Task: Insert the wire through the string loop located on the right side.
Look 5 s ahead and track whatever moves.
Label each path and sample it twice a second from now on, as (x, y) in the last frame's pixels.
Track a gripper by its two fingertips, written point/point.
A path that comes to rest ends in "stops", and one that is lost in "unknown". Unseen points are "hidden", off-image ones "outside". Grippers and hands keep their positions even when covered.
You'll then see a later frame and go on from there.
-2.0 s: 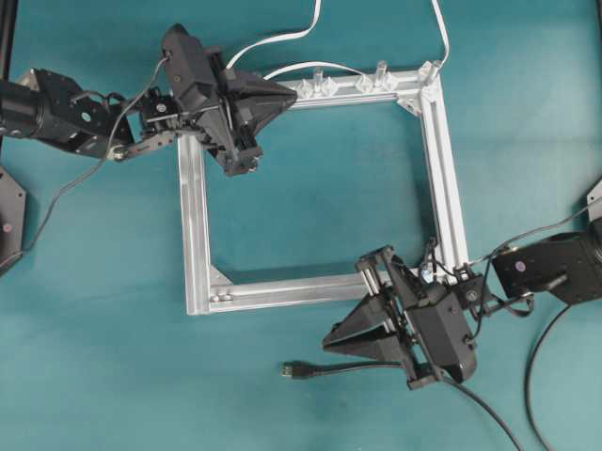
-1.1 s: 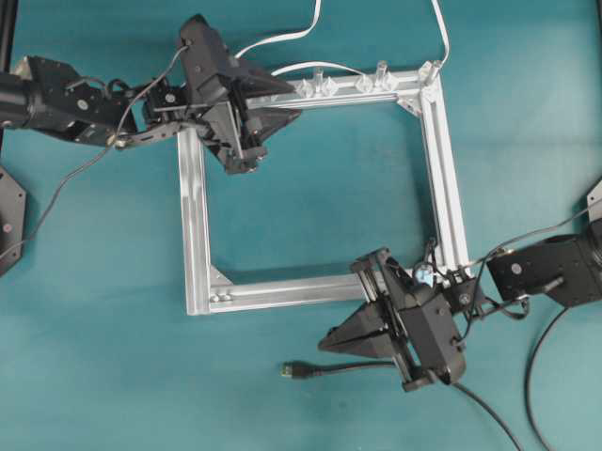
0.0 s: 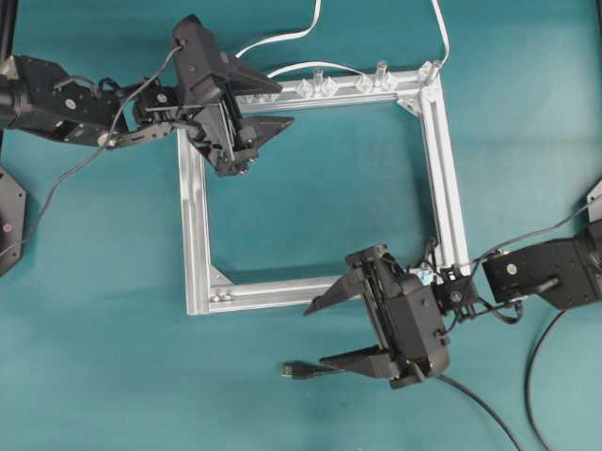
black USB cable: (446, 380) (446, 380) (446, 380) (446, 380) (446, 380) (446, 380) (446, 380) (446, 381) (451, 371) (457, 360) (462, 360)
robot's left gripper: (277, 82)/(294, 128) (274, 85)/(291, 131) (274, 85)/(291, 131) (267, 90)/(283, 136) (263, 93)/(279, 138) stops
robot's right gripper: (325, 372)/(305, 312) (322, 388)/(316, 327) (321, 390)/(317, 329) (314, 392)/(311, 333) (315, 398)/(311, 341) (319, 394)/(315, 350) (318, 378)/(317, 370) (317, 377)/(316, 369) (320, 366)/(320, 358) (322, 357)/(322, 348) (323, 357)/(323, 349)

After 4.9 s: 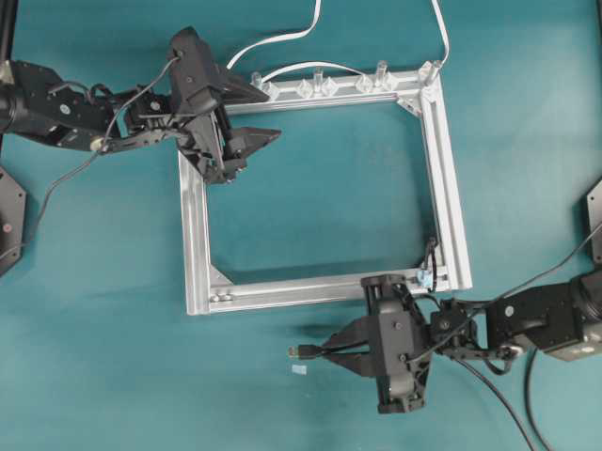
black USB cable: (457, 360) (472, 362) (516, 351) (549, 337) (550, 331) (548, 331) (549, 327) stops
robot's left gripper: (263, 94)/(280, 139) (263, 95)/(280, 140) (273, 91)/(289, 136) (281, 89)/(297, 135) (282, 96)/(298, 142) (286, 106)/(300, 153) (286, 107)/(300, 154) (288, 115)/(301, 162) (291, 122)/(303, 170) (290, 122)/(302, 169) (292, 126)/(303, 174)
robot's right gripper: (322, 357)/(322, 349) (335, 357)/(335, 349) (392, 351)/(390, 343) (446, 337)/(444, 328) (473, 327)/(471, 319) (491, 323)/(488, 315) (489, 310)/(487, 302) (482, 289)/(481, 281) (480, 273)/(478, 265) stops

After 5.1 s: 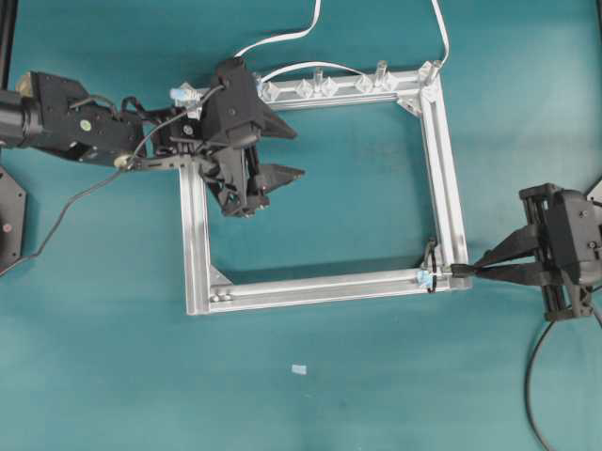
black USB cable: (551, 323) (567, 305) (549, 311) stops
robot's left gripper: (293, 130)/(303, 179) (301, 148)/(309, 199) (309, 177)/(313, 229) (305, 187)/(307, 240) (310, 224)/(308, 279) (327, 256)/(322, 310) (384, 246)/(382, 300) (404, 252)/(402, 305) (409, 265)/(408, 285) stops
robot's right gripper: (479, 272)/(478, 265) (454, 276)/(453, 269) (425, 278)/(425, 271) (419, 278)/(419, 270) (419, 277)/(419, 270) (419, 277)/(419, 270) (419, 277)/(419, 270) (419, 277)/(419, 270) (421, 276)/(421, 269) (422, 275)/(422, 267) (428, 290)/(427, 246)

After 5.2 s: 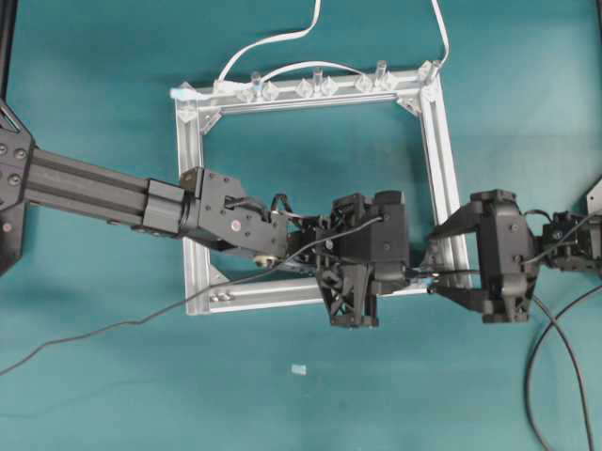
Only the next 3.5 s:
black USB cable: (546, 312) (511, 310) (481, 300) (452, 290) (427, 281) (412, 278) (415, 276) (419, 272)
robot's left gripper: (408, 267)/(408, 287) (360, 254)/(360, 274) (292, 247)/(291, 267) (237, 250)/(235, 271) (187, 260)/(185, 281) (150, 264)/(147, 284) (151, 260)/(146, 296) (155, 250)/(149, 307)

